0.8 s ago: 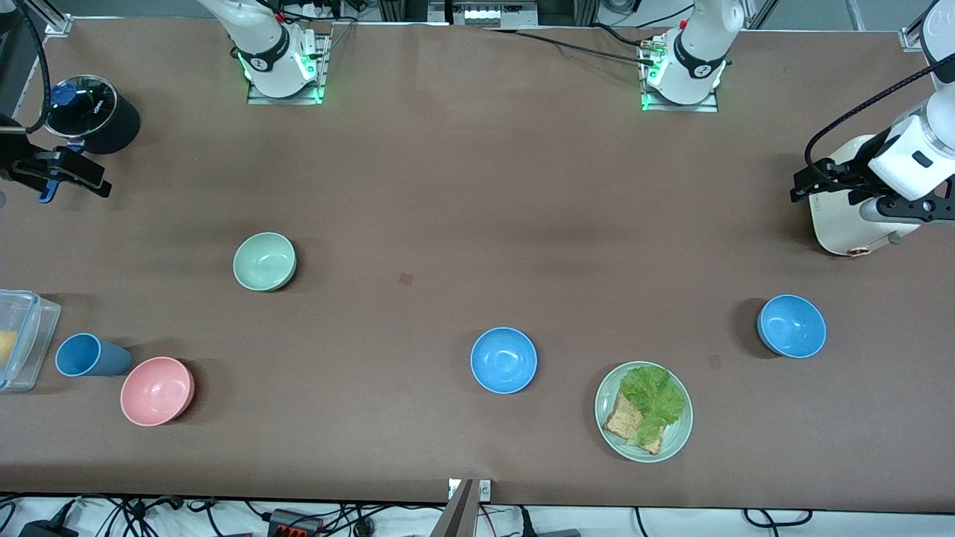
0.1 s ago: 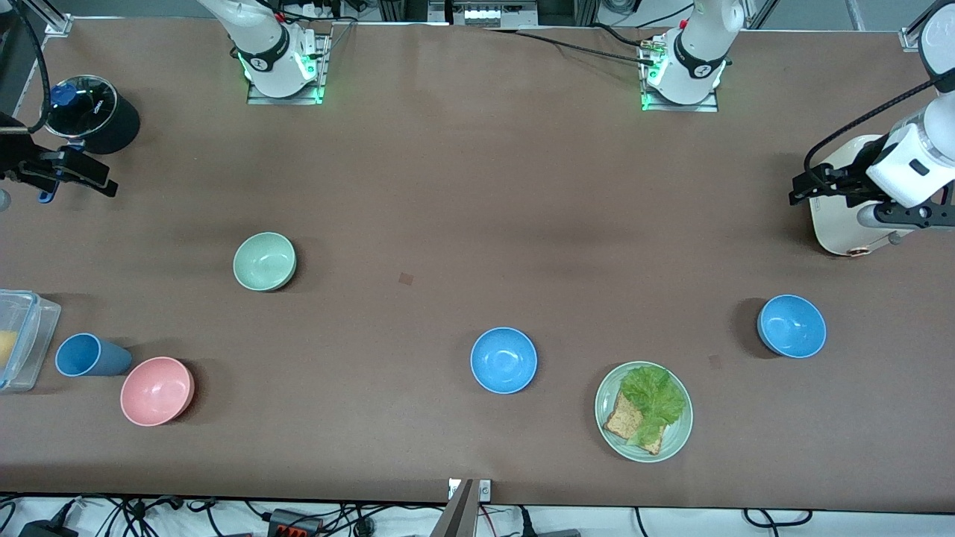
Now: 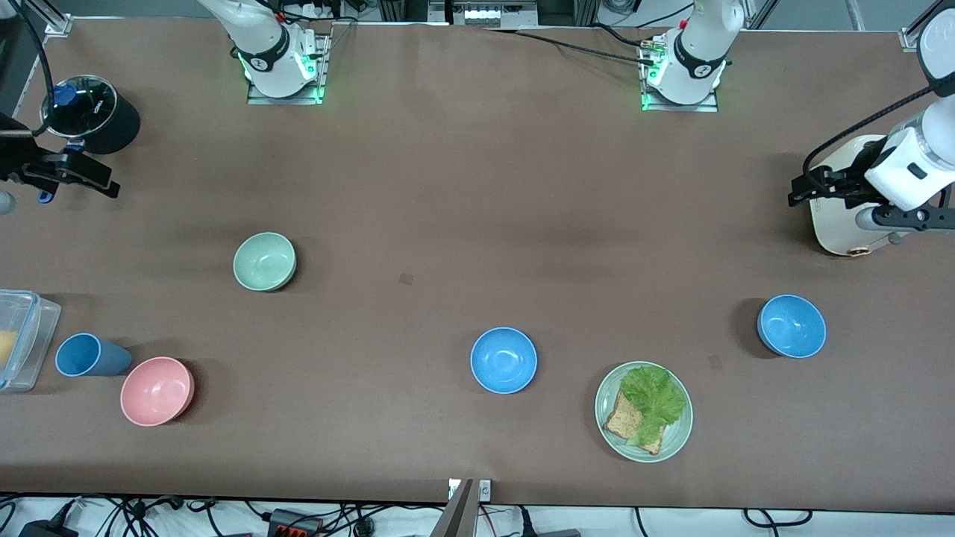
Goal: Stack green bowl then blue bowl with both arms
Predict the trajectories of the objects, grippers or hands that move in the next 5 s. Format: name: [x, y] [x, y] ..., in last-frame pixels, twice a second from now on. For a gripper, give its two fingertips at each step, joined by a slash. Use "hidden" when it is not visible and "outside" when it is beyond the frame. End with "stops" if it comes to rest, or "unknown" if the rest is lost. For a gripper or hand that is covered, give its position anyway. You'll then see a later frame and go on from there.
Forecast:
green bowl: [264, 261] [264, 261] [264, 261] [264, 261] [313, 263] [368, 256] [432, 236] [458, 228] stops
blue bowl: [791, 325] [791, 325] [791, 325] [791, 325] [791, 325] [788, 322] [780, 315] [772, 296] [727, 270] [628, 247] [523, 233]
robot's left gripper: [791, 202]/[843, 204] [802, 236]/[852, 239] [816, 293]/[862, 298] [810, 313]/[851, 318] [800, 323]/[836, 329] [808, 326]/[822, 329] [811, 327]/[814, 328] [803, 309]/[805, 310] [764, 275]/[766, 275] [659, 246]/[661, 246] [544, 223]/[546, 222]
robot's right gripper: [58, 189]/[115, 192] [134, 232]/[182, 234] [200, 262]/[240, 264] [222, 258]/[248, 260] [244, 258]/[246, 258] [365, 249]/[367, 249] [430, 229]/[431, 229] [427, 237]/[442, 236] [336, 265]/[383, 268] [243, 269]/[291, 281] [134, 265]/[184, 273]

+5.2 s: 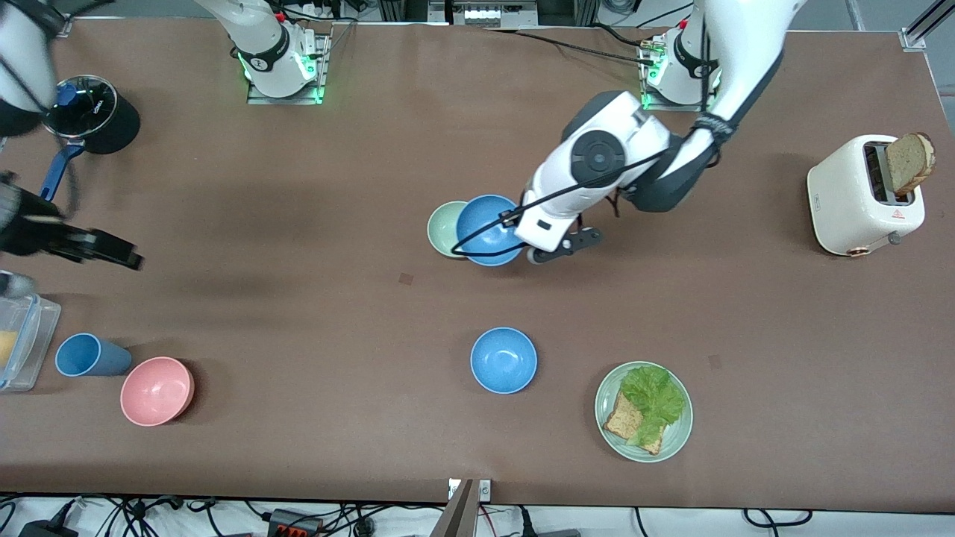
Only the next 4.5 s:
blue bowl: [491, 230] [465, 219] [458, 219] stops
robot's left gripper: [519, 220]/[521, 220] [493, 211]/[495, 210] [484, 210]/[486, 209] [481, 222]/[495, 217] [521, 245]/[543, 236] [604, 267]/[639, 264] [705, 261]/[756, 266] [749, 254]/[803, 256] [788, 227]/[845, 223] [796, 200]/[855, 197]
robot's right gripper: [85, 257]/[137, 263] [31, 228]/[89, 234] [55, 211]/[110, 217] [53, 210]/[110, 214] [47, 208]/[105, 212] [48, 208]/[106, 212] [55, 209]/[112, 212] [55, 206]/[112, 209] stops

